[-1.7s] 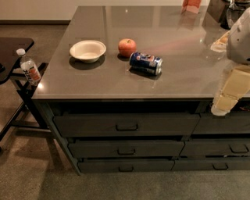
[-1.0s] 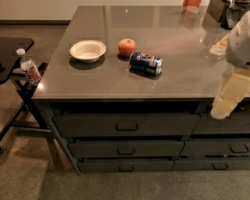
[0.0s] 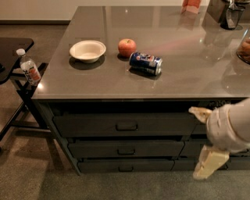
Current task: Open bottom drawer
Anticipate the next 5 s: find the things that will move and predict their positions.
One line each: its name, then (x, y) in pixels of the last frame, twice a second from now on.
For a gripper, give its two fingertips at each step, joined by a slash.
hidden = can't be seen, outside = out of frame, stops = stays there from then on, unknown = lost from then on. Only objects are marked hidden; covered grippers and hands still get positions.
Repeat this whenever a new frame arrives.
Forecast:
robot gripper: (190, 110)/(197, 177) (189, 111)/(196, 177) (188, 112)/(194, 177) (177, 120)/(180, 177) (173, 128)/(172, 178) (169, 138)/(168, 167) (165, 149)/(164, 156) (165, 148)/(164, 159) (166, 138)/(162, 173) (164, 143)/(160, 183) (163, 147)/(160, 190)

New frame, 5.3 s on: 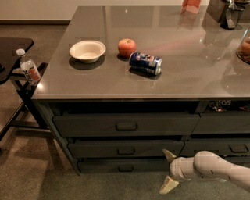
robot gripper: (164, 150)/(161, 193) (166, 153)/(163, 193) (164, 153)/(162, 193) (161, 154)/(160, 193) (158, 157)/(159, 193) (157, 157)/(158, 194) (156, 158)/(157, 194) (154, 158)/(155, 193) (154, 157)/(153, 189) (154, 157)/(152, 185) (153, 157)/(150, 182)

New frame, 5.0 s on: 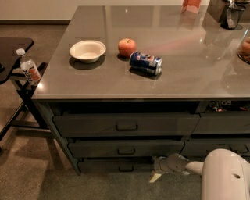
dark gray drawer with black handle: (125, 165) (125, 165) (125, 165) (125, 166) (125, 167) (125, 168) (125, 168) (125, 169) (125, 169) stops
robot gripper: (153, 157)/(150, 182) (153, 157)/(150, 184) (151, 157)/(149, 180) (150, 158)/(148, 173) (150, 160)/(148, 170) (150, 162)/(148, 173) (149, 162)/(148, 173) (149, 163)/(148, 174) (149, 164)/(148, 175) (149, 166)/(148, 177) (149, 168)/(148, 179)

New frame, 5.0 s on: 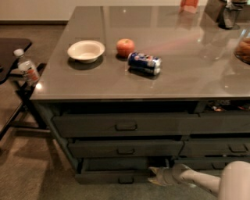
dark gray drawer with black handle: (125, 171) (125, 171) (125, 171) (125, 171) (125, 172) (125, 174) (125, 176) stops
robot gripper: (149, 168)/(148, 179) (149, 168)/(148, 179) (150, 168)/(148, 180) (151, 167)/(151, 189) (152, 169)/(153, 189) (152, 173)/(152, 186) (153, 178)/(152, 190) (154, 180)/(153, 193) (154, 181)/(154, 193) (154, 179)/(155, 195) (156, 173)/(159, 198)

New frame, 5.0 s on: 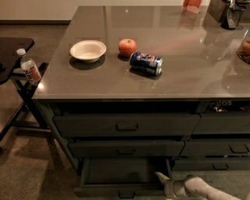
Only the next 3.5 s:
dark gray drawer with black handle: (126, 178) (126, 178) (126, 180) (126, 182) stops
robot gripper: (156, 173)/(159, 198) (156, 179)/(158, 198) (156, 188)/(156, 198) (156, 191)/(157, 198) (156, 194)/(157, 198) (156, 193)/(157, 198) (156, 192)/(157, 198) (158, 183)/(161, 198)

